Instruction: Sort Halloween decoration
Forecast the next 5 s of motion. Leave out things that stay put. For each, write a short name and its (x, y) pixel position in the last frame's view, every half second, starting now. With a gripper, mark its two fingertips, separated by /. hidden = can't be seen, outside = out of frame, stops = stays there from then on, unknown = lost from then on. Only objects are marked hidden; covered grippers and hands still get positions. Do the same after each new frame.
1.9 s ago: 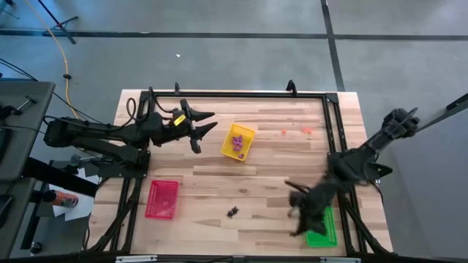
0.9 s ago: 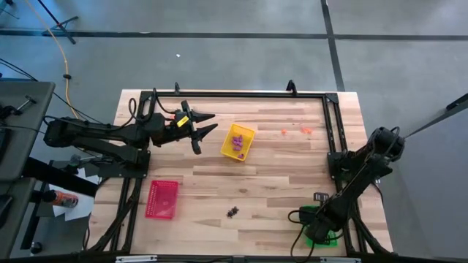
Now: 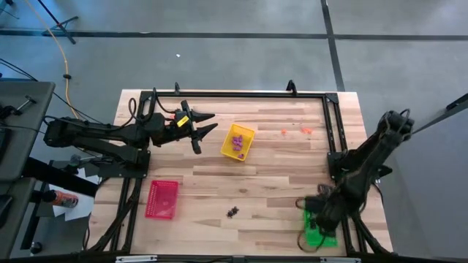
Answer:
robot's left gripper: (215, 116)/(218, 124) (216, 117)/(218, 124) (218, 126)/(219, 134) (218, 127)/(219, 135) (218, 127)/(219, 134) (218, 126)/(219, 134) (216, 126)/(218, 132) (187, 112)/(194, 116) (184, 128)/(192, 132) stops
robot's right gripper: (317, 222)/(317, 210) (257, 163)/(261, 153) (234, 136)/(234, 126) (233, 136)/(234, 124) (233, 137)/(234, 125) (234, 130)/(234, 129) (241, 119)/(241, 118) (243, 125)/(243, 125) (243, 134)/(243, 134) stops

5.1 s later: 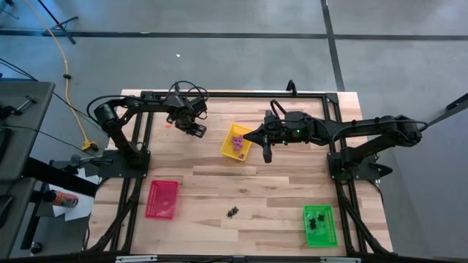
robot's left gripper: (186, 132)/(191, 134) (188, 132)/(191, 133) (188, 126)/(191, 128) (186, 132)/(193, 135) (185, 135)/(193, 135) (187, 137)/(195, 138) (191, 137)/(193, 138) (193, 136)/(194, 136) (194, 130)/(194, 130) (196, 134)/(199, 136) (196, 130)/(199, 136)

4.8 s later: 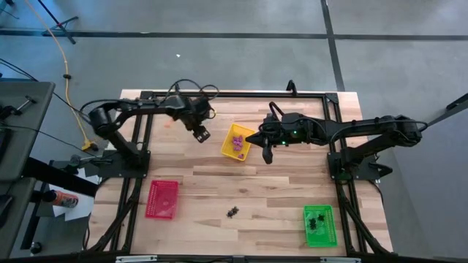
robot's left gripper: (196, 129)/(201, 135) (197, 131)/(198, 137) (194, 137)/(194, 138) (194, 136)/(194, 136) (189, 145)/(189, 145) (185, 147)/(186, 150) (186, 150)/(185, 156) (186, 152)/(185, 158) (187, 153)/(186, 158) (191, 151)/(191, 151) (196, 148)/(196, 148)

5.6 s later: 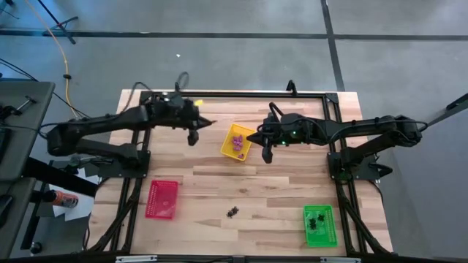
black toy spider: (214, 122) (216, 127) (216, 125) (216, 125) (220, 129) (223, 131) (222, 131) (228, 130) (260, 127) (272, 122) (269, 157)
robot's left gripper: (211, 124)/(211, 124) (214, 130)/(214, 130) (216, 127)/(216, 127) (216, 128)/(216, 128) (221, 133)/(221, 133) (221, 134)/(221, 134) (221, 134)/(221, 134) (219, 129)/(219, 132) (206, 122)/(208, 128) stops
robot's right gripper: (247, 139)/(247, 139) (241, 131)/(241, 131) (241, 132)/(241, 132) (241, 129)/(241, 125) (229, 134)/(231, 122) (223, 135)/(224, 128) (222, 132)/(222, 129) (224, 130)/(224, 130) (263, 126)/(263, 126) (276, 121)/(276, 121) (271, 155)/(271, 155)

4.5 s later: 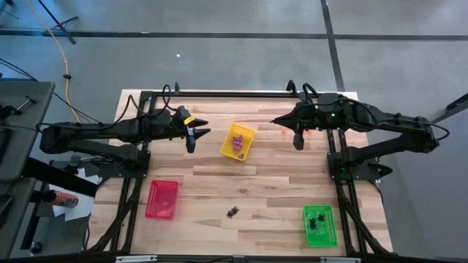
black toy spider: (272, 122) (269, 157) hidden hidden hidden hidden hidden (320, 227) stops
robot's left gripper: (208, 123)/(210, 130) (208, 123)/(211, 129) (208, 125)/(211, 131) (208, 127)/(210, 133) (208, 127)/(210, 133) (208, 126)/(210, 131) (208, 125)/(210, 131) (209, 126)/(211, 132) (211, 148)/(210, 156) (211, 146)/(210, 154) (210, 135)/(211, 143)
robot's right gripper: (276, 121)/(276, 121) (271, 155)/(271, 155) (305, 209)/(305, 209) (323, 239)/(323, 239) (321, 228)/(321, 228) (318, 226)/(318, 223) (333, 243)/(331, 234) (274, 206)/(272, 196) (250, 200)/(246, 191) (243, 217)/(237, 209) (239, 215)/(234, 207)

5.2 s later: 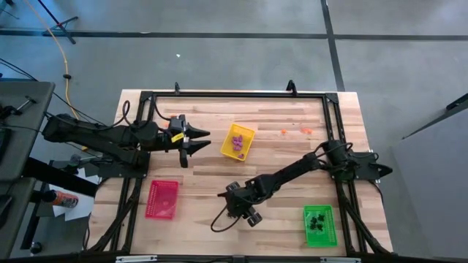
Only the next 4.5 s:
robot's right gripper: (238, 214)/(234, 208) (238, 207)/(236, 205) (248, 186)/(247, 184) (260, 181)/(259, 178) (256, 184)/(258, 178) (253, 183)/(258, 173) stops

